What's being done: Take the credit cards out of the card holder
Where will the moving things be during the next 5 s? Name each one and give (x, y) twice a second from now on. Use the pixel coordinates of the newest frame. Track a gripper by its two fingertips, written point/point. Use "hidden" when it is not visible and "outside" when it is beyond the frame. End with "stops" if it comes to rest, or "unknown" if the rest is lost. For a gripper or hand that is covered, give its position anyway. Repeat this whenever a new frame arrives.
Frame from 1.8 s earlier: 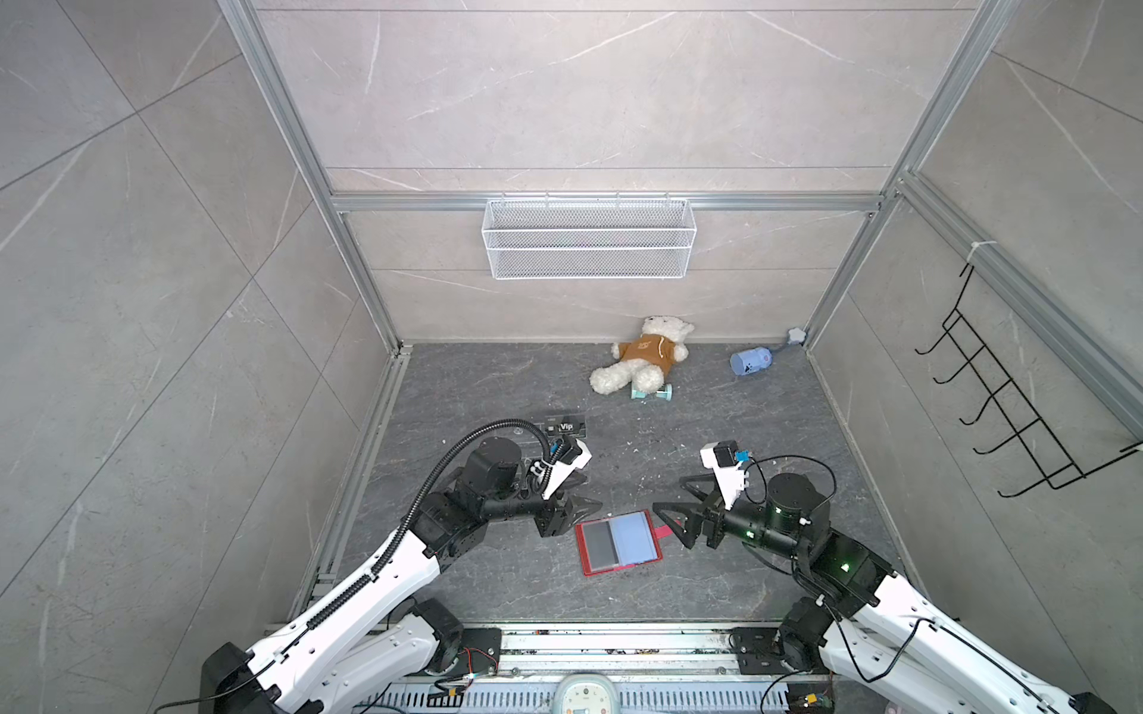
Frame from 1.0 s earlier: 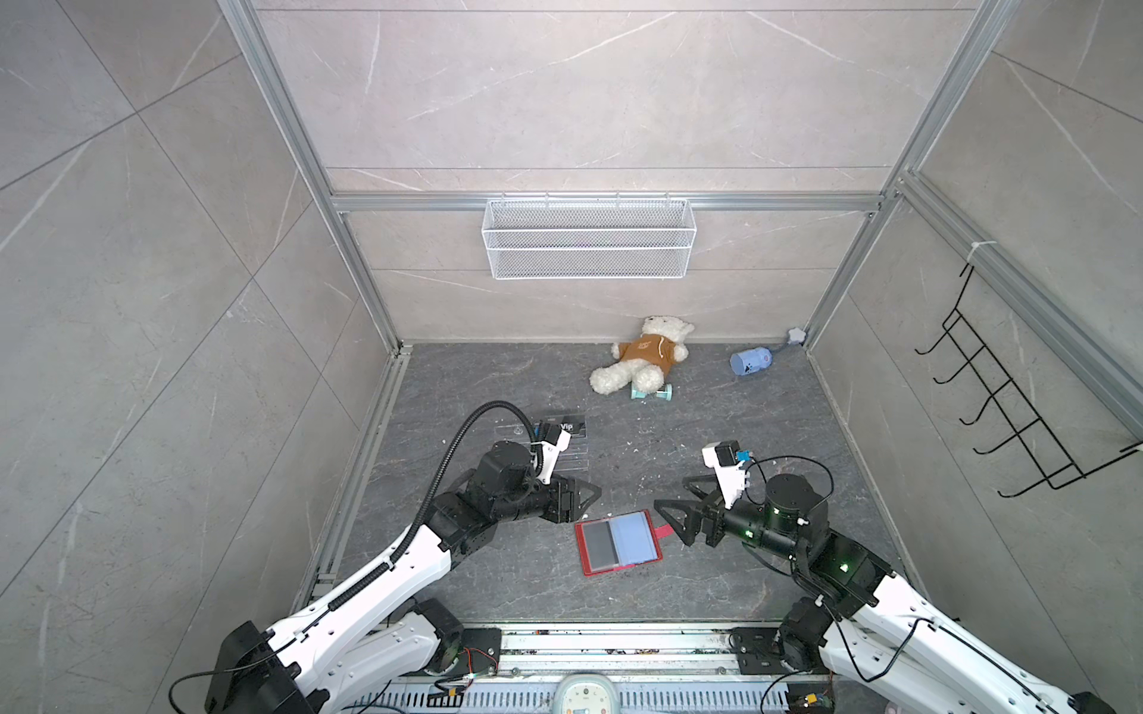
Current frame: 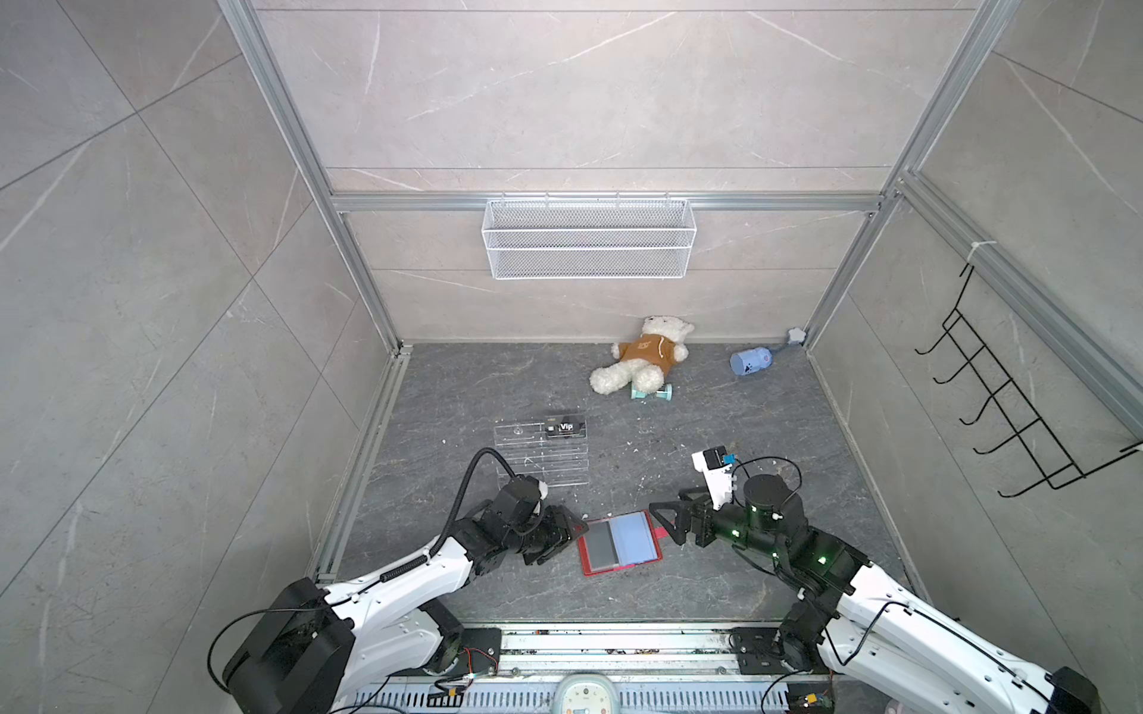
robot's left gripper: (569, 542)/(587, 528) (575, 551)/(589, 537) (578, 555)/(590, 543) (582, 557)/(592, 547) (585, 554)/(591, 547) (588, 550)/(590, 548) stops
robot's right gripper: (650, 507)/(678, 494) (641, 515)/(661, 509) (636, 520)/(652, 517) (633, 522)/(647, 521) (633, 527)/(647, 526) (632, 530)/(645, 530) (632, 533)/(644, 533) (629, 533)/(641, 533) stops

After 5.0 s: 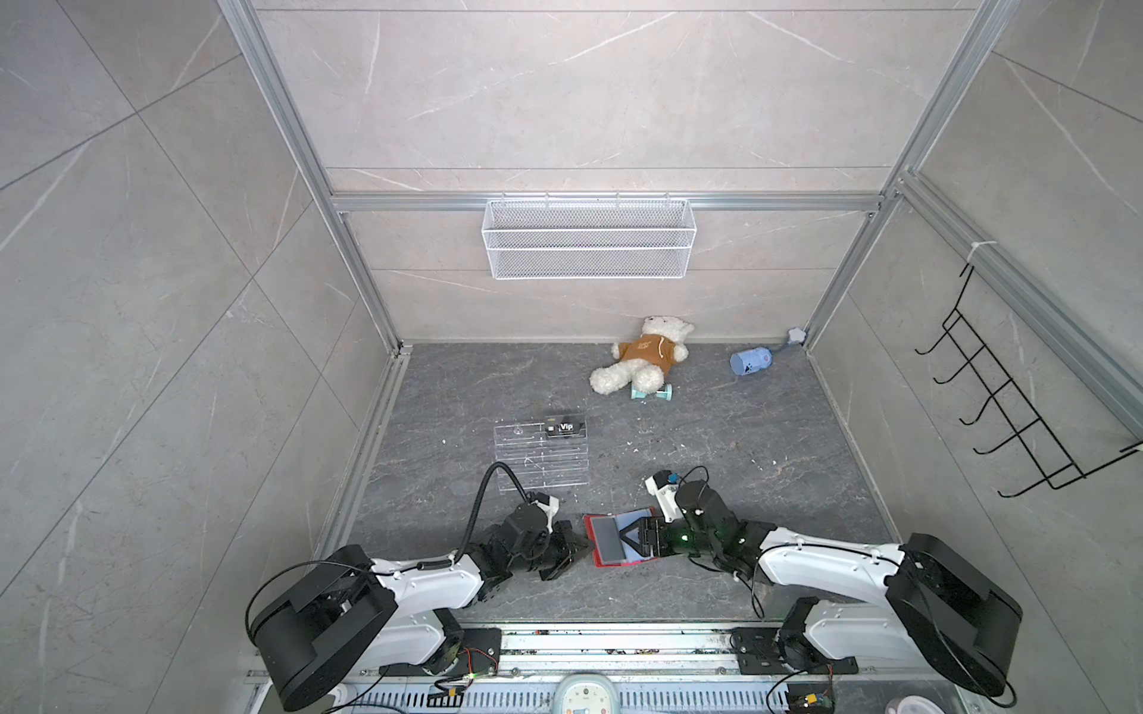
robot's right gripper: (620, 535)/(642, 533) (603, 542)/(635, 532) (600, 553)/(633, 540) (599, 551)/(633, 538) (600, 550)/(631, 539) (606, 546)/(632, 537) (610, 542)/(631, 535) (615, 538)/(633, 533) (621, 538)/(636, 533) (628, 541)/(642, 537) (632, 544)/(647, 540)

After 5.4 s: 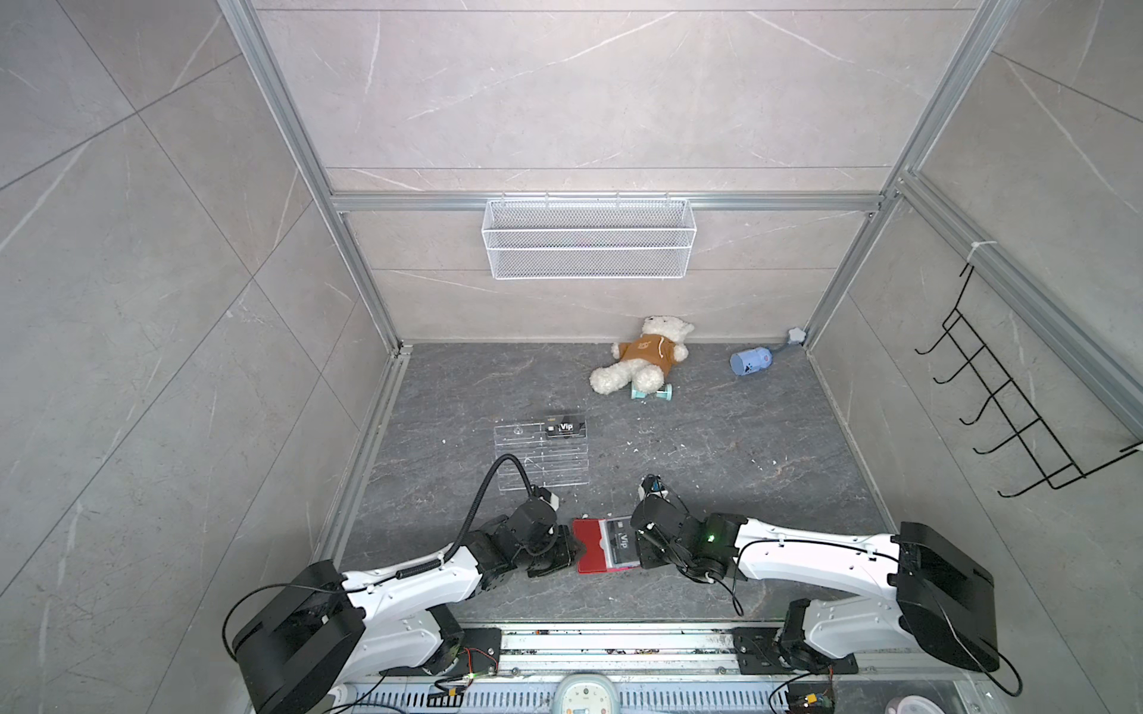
red card holder: (613, 544) (594, 543) (579, 546) stops
black credit card: (621, 541) (600, 543) (584, 546) (590, 544) stops
robot's left gripper: (577, 553)/(585, 550) (562, 539)/(581, 532) (546, 543)/(568, 534) (544, 549)/(567, 539) (547, 551)/(569, 542) (537, 552)/(560, 543) (567, 540)/(582, 532) (574, 550)/(587, 542) (576, 555)/(588, 546) stops
robot's right gripper: (636, 541)/(652, 538) (650, 527)/(666, 525) (647, 525)/(660, 524) (608, 539)/(616, 538) (603, 545)/(611, 544) (605, 543)/(612, 543) (608, 530)/(616, 530) (609, 536)/(611, 535) stops

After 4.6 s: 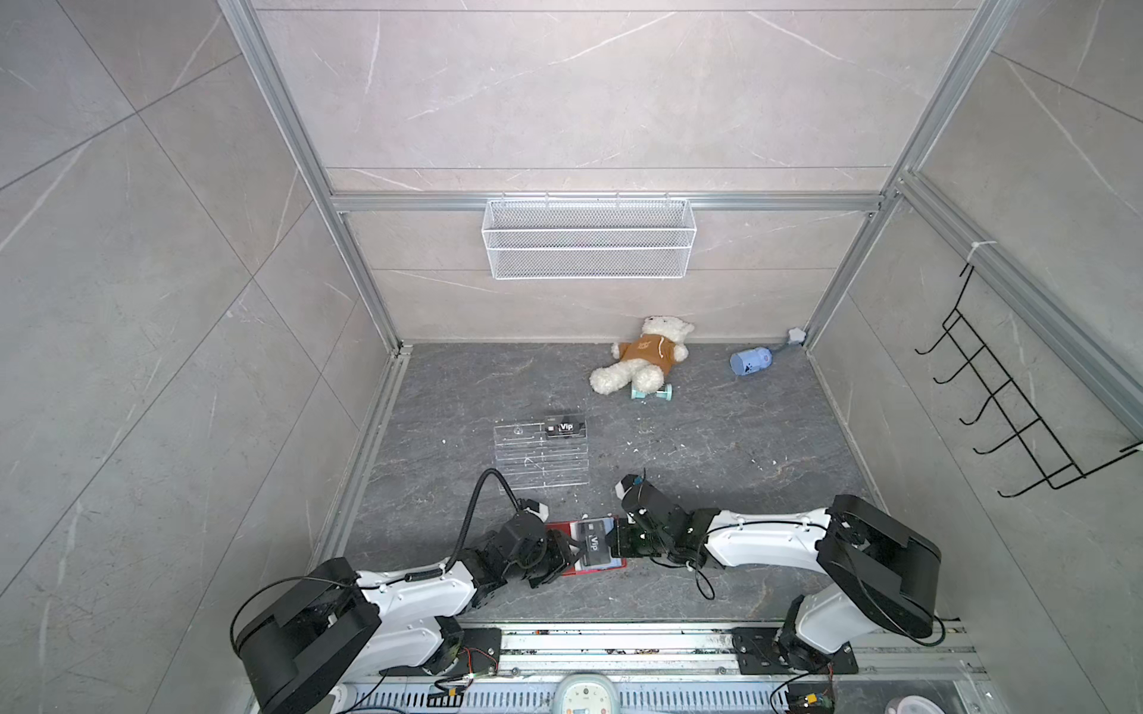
black credit card: (595, 541) (593, 541) (589, 541) (587, 541) (585, 541) (584, 541) (580, 541) (570, 541) (562, 532) (556, 517) (554, 498)
robot's left gripper: (576, 558)/(586, 550) (574, 556)/(582, 549) (576, 554)/(583, 549) (582, 547)/(583, 547) (576, 547)/(577, 546) (575, 551)/(584, 544) (581, 544)/(582, 543) (570, 544)/(571, 543) (561, 532)/(561, 532) (556, 522)/(557, 521) (556, 503)/(556, 502)
robot's right gripper: (606, 540)/(608, 540) (604, 541)/(606, 541) (602, 542)/(603, 542) (602, 542)/(604, 542) (602, 542)/(604, 542) (602, 542)/(604, 542) (602, 543)/(603, 543) (602, 543)/(603, 543) (597, 536)/(599, 536) (593, 518)/(614, 519) (601, 501)/(629, 505)

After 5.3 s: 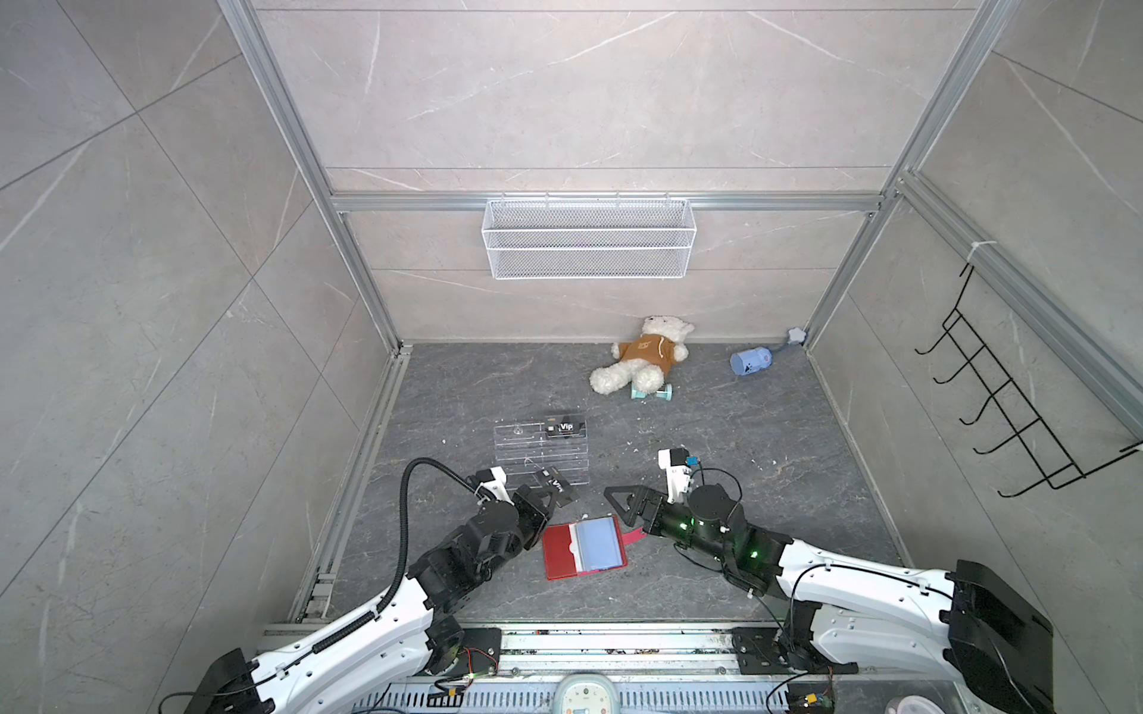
black credit card: (554, 486) (563, 468) (571, 457) (575, 451) (575, 445) (575, 440) (589, 444) (594, 462) (596, 474) (598, 485) (595, 497)
robot's left gripper: (555, 488)/(556, 488) (563, 471)/(563, 470) (574, 462)/(574, 461) (582, 460)/(583, 459) (584, 456)/(585, 455) (586, 457)/(587, 453) (578, 464)/(587, 451) (558, 465)/(576, 454) (572, 434)/(594, 433) (605, 449)/(620, 466) (607, 468)/(613, 493)
robot's right gripper: (606, 491)/(627, 498) (602, 478)/(614, 488) (594, 475)/(598, 482) (589, 471)/(590, 474) (590, 469)/(590, 470) (591, 468)/(591, 469) (600, 470)/(600, 470) (606, 483)/(607, 483) (610, 494)/(611, 493) (613, 502)/(614, 501) (613, 515)/(614, 513)

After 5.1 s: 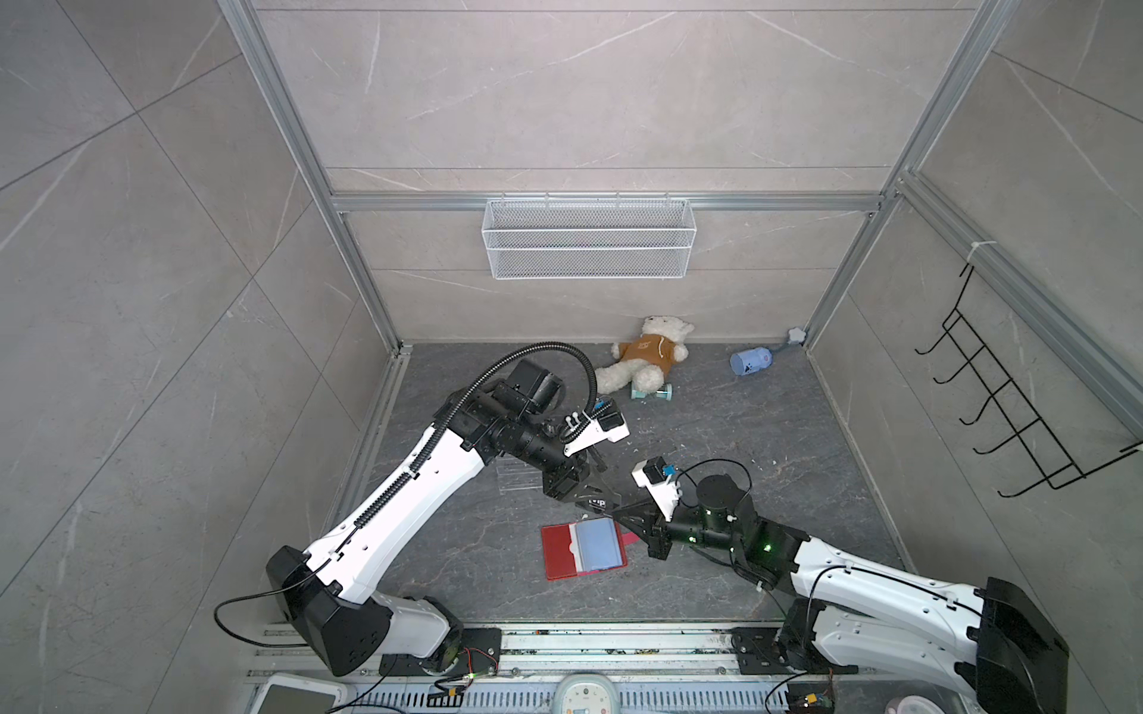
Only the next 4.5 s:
robot's left gripper: (606, 471)/(610, 497) (603, 478)/(604, 505) (596, 489)/(597, 515) (596, 504)/(596, 513) (594, 514)/(594, 515) (591, 509)/(591, 510) (587, 512)/(587, 513) (583, 509)/(583, 510) (579, 506)/(579, 508) (582, 494)/(582, 495)
robot's right gripper: (613, 516)/(614, 514) (612, 522)/(613, 521) (611, 526)/(612, 524) (611, 528)/(612, 527) (611, 530)/(613, 526) (611, 535)/(624, 513) (620, 519)/(649, 487) (633, 519)/(665, 486) stops

